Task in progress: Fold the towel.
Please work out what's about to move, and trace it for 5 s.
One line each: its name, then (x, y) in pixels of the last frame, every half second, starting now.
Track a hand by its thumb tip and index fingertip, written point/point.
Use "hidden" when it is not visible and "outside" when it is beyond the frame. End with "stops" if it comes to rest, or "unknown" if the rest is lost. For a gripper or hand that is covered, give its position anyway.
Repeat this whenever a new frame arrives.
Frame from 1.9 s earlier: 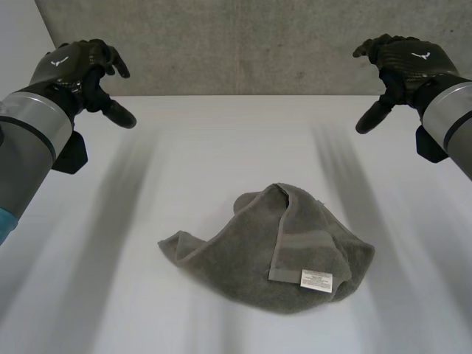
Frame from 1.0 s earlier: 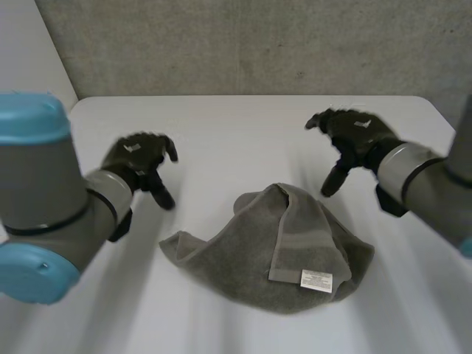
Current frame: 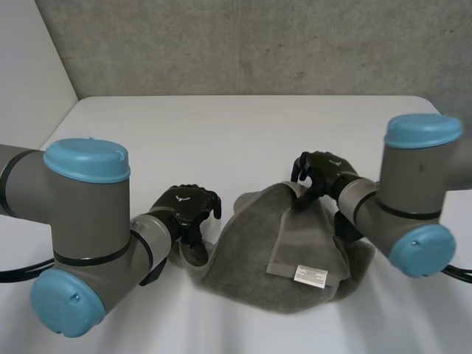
grey towel: (276, 249) (276, 249) (277, 249) (237, 109) (241, 146) (251, 200) (252, 198) (247, 181) (241, 129) (243, 168) (244, 195)
left robot hand: (201, 261)/(218, 217) (198, 262)/(216, 211) (196, 262)/(209, 235) (148, 77)/(155, 61) (151, 140)/(157, 122) (163, 217)/(170, 196) (165, 203)/(171, 183) (155, 180)/(162, 159) (141, 102)/(144, 84) (144, 178)/(148, 159) (144, 224)/(150, 204)
right robot hand: (295, 207)/(294, 181) (304, 208)/(300, 159) (297, 208)/(292, 178) (315, 50)/(309, 37) (321, 133)/(308, 102) (320, 236)/(303, 186) (315, 252)/(304, 205) (319, 196)/(317, 171) (343, 105)/(335, 85) (344, 173)/(339, 149) (339, 224)/(336, 197)

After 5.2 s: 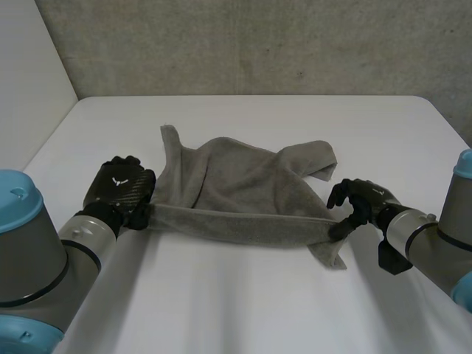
grey towel: (243, 198) (242, 181) (240, 195) (240, 194) (237, 197) (240, 188) (249, 171) (246, 128) (246, 86) (253, 165) (260, 178)
left robot hand: (143, 225)/(149, 204) (128, 215)/(132, 194) (126, 215)/(131, 195) (126, 223)/(136, 194) (136, 247)/(151, 220) (134, 237)/(144, 213) (98, 161)/(108, 131) (107, 171)/(116, 148) outside (132, 189)/(143, 167) (121, 196)/(134, 174)
right robot hand: (333, 235)/(330, 206) (371, 182)/(358, 165) (345, 234)/(346, 213) (363, 207)/(351, 188) (368, 207)/(357, 188) (378, 191)/(367, 172) (393, 159)/(380, 141) (378, 158)/(364, 142) outside (374, 186)/(360, 166) (399, 178)/(383, 157)

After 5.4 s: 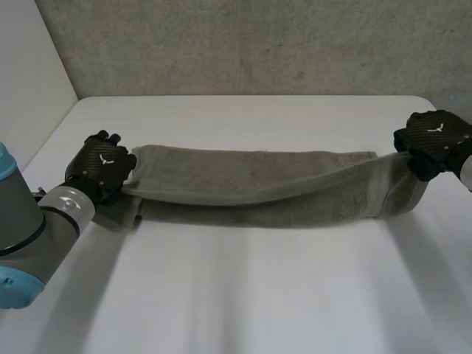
grey towel: (265, 188) (258, 181) (257, 183) (257, 179) (254, 181) (254, 181) (254, 181) (256, 181) (263, 182) (264, 182) (268, 182)
left robot hand: (113, 201)/(127, 180) (93, 186)/(110, 159) (120, 165)/(136, 148) (133, 159)/(150, 137) (116, 138)/(133, 102) (123, 157)/(138, 104) (123, 195)/(136, 141) (117, 195)/(127, 147) (110, 192)/(119, 145) (134, 197)/(141, 148) (123, 195)/(131, 146)
right robot hand: (418, 172)/(401, 150) (417, 162)/(403, 144) (383, 153)/(370, 135) (367, 161)/(355, 141) (378, 152)/(363, 104) (387, 176)/(369, 122) (384, 209)/(363, 169) (390, 206)/(375, 189) (403, 206)/(388, 189) (403, 208)/(388, 190) (409, 206)/(393, 190)

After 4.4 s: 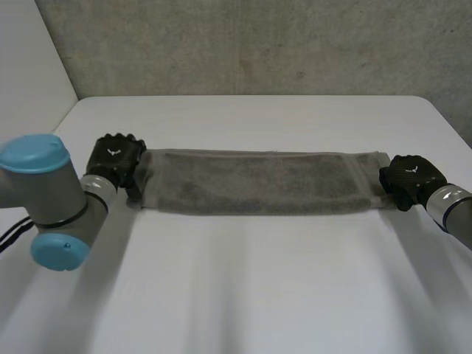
grey towel: (263, 182) (265, 181) (276, 183) (317, 192) (301, 190) (295, 189) (295, 189) (294, 191) (292, 194) stops
left robot hand: (136, 197)/(143, 148) (124, 195)/(132, 148) (119, 192)/(126, 139) (111, 181)/(113, 119) (125, 178)/(128, 116) (145, 179)/(150, 117) (162, 185)/(168, 123) (165, 191)/(172, 130) (180, 195)/(191, 135) (218, 203)/(237, 146) (245, 210)/(271, 156)
right robot hand: (403, 208)/(387, 190) (406, 206)/(390, 190) (420, 205)/(405, 189) (465, 136)/(450, 118) (283, 167)/(268, 143) (287, 182)/(274, 143) (350, 188)/(343, 147) (334, 188)/(329, 165) (340, 184)/(330, 162) (341, 201)/(326, 161) (341, 213)/(327, 160)

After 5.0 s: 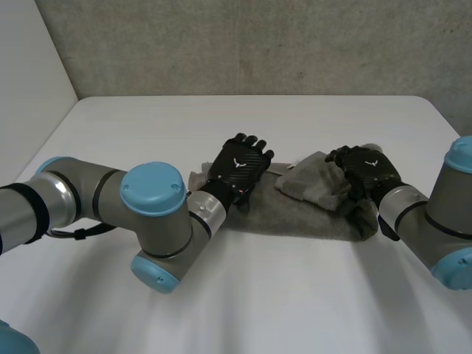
grey towel: (291, 196) (291, 196) (291, 196) (286, 208) (282, 213) (278, 217) (274, 221) (270, 223) (247, 221) (243, 221) (240, 221)
left robot hand: (245, 210)/(271, 156) (194, 226)/(215, 178) (198, 221)/(214, 189) (181, 227)/(199, 192) (205, 228)/(224, 195) (239, 228)/(260, 197) (273, 228)/(296, 199) (267, 209)/(291, 177) (167, 233)/(189, 195) (150, 268)/(179, 226) (170, 220)/(197, 169)
right robot hand: (341, 213)/(327, 160) (346, 213)/(324, 174) (347, 211)/(330, 192) (345, 215)/(332, 197) (354, 219)/(340, 187) (366, 222)/(351, 174) (377, 225)/(361, 160) (373, 229)/(358, 163) (355, 240)/(336, 173) (336, 251)/(310, 184) (316, 271)/(291, 236)

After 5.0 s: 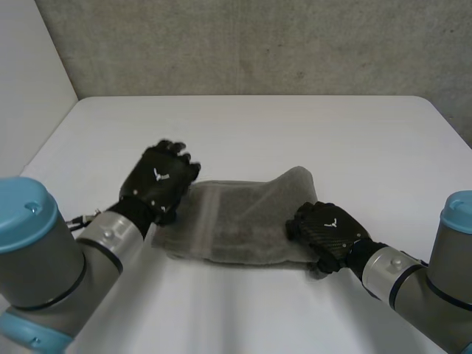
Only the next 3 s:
grey towel: (240, 221) (258, 225) (262, 227) (249, 236) stops
left robot hand: (170, 220)/(197, 169) (169, 207)/(188, 154) (169, 193)/(180, 135) (170, 184)/(180, 115) (209, 181)/(218, 105) (217, 255)/(225, 192) (196, 236)/(201, 176)
right robot hand: (316, 271)/(291, 236) (330, 241)/(307, 207) (298, 227)/(275, 196) (229, 277)/(200, 245) (296, 240)/(274, 171) (291, 256)/(273, 198) (291, 257)/(276, 200)

